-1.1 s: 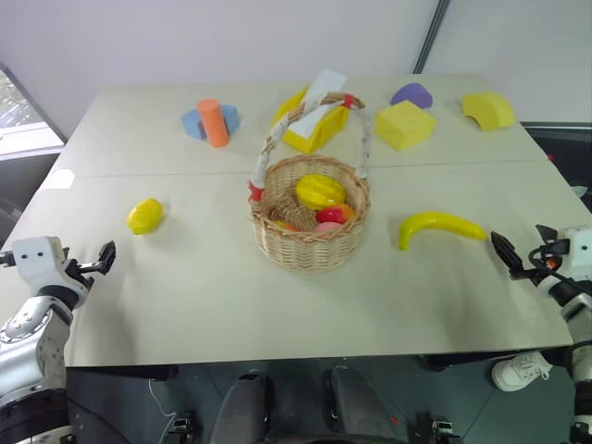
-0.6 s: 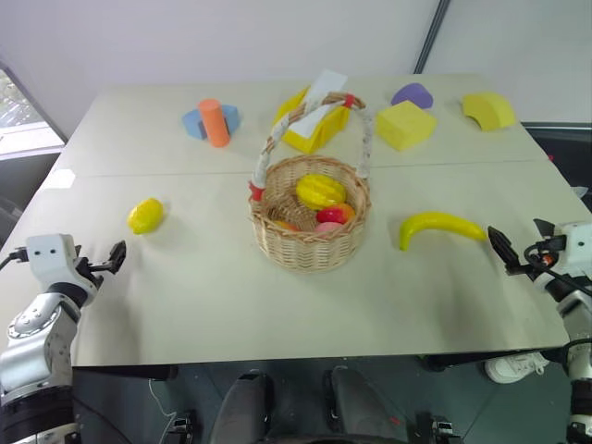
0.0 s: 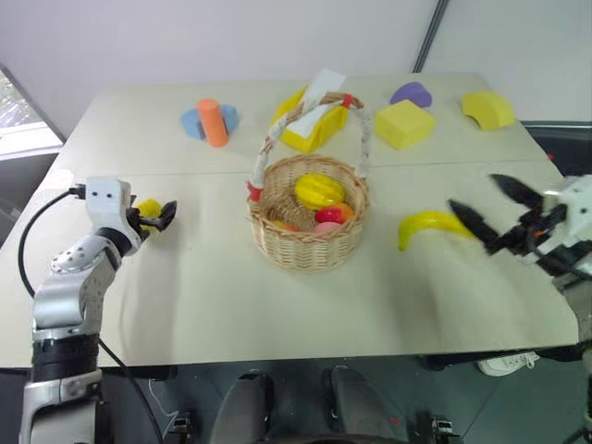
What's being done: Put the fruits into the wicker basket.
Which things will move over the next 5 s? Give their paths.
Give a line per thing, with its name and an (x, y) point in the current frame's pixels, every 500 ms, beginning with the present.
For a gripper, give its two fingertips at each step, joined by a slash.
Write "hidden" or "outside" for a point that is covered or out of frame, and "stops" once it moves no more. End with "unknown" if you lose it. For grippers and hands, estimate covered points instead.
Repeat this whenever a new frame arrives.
yellow lemon: (145, 216) (145, 215) (146, 213) (213, 200) (302, 200) (304, 205) (281, 196) stops
yellow banana: (439, 225) (439, 225) (439, 225) (439, 225) (439, 225) (439, 225) (439, 224) (428, 216) (374, 189) (323, 182) (309, 194)
left gripper: (134, 196)/(176, 201) (131, 206)/(164, 208) (134, 211)/(160, 214) (209, 190)/(233, 210) (296, 185)/(321, 213) (307, 186)/(334, 222) (316, 208)/(336, 252) (309, 209)/(332, 253) (254, 199)/(278, 236) (228, 194)/(253, 227) (232, 193)/(257, 228)
right gripper: (449, 200)/(489, 175) (331, 245)/(354, 195) (319, 242)/(342, 192) (335, 226)/(359, 180) (345, 219)/(372, 174) (379, 222)/(407, 185) (423, 230)/(441, 196) (424, 219)/(436, 205) (375, 194)/(388, 177) (330, 187)/(339, 167) (332, 188)/(345, 156)

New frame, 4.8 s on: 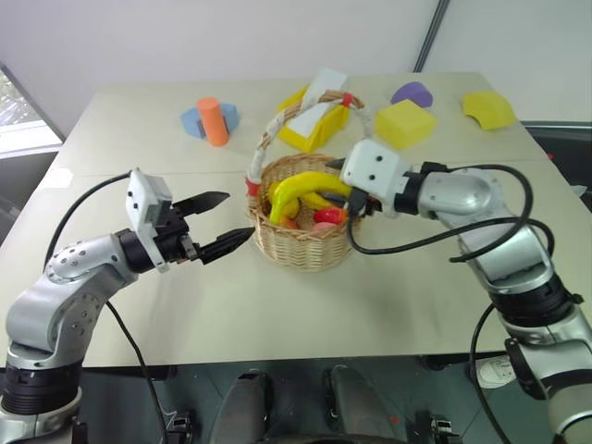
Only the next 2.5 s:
yellow lemon: (283, 199) (283, 198) (284, 197) (327, 173) (413, 163) (454, 161)
yellow banana: (312, 189) (304, 204) (306, 204) (353, 184) (435, 173) (473, 171)
wicker basket: (308, 200) (308, 200) (310, 200) (360, 179) (441, 167) (478, 166)
left gripper: (230, 194)/(255, 228) (236, 191)/(262, 226) (247, 189)/(272, 224) (249, 189)/(274, 224) (258, 190)/(282, 225) (262, 191)/(286, 227)
right gripper: (318, 192)/(326, 164) (361, 179)/(383, 141) (350, 164)/(375, 153) (416, 160)/(420, 143) (492, 158)/(496, 139) (529, 160)/(535, 141)

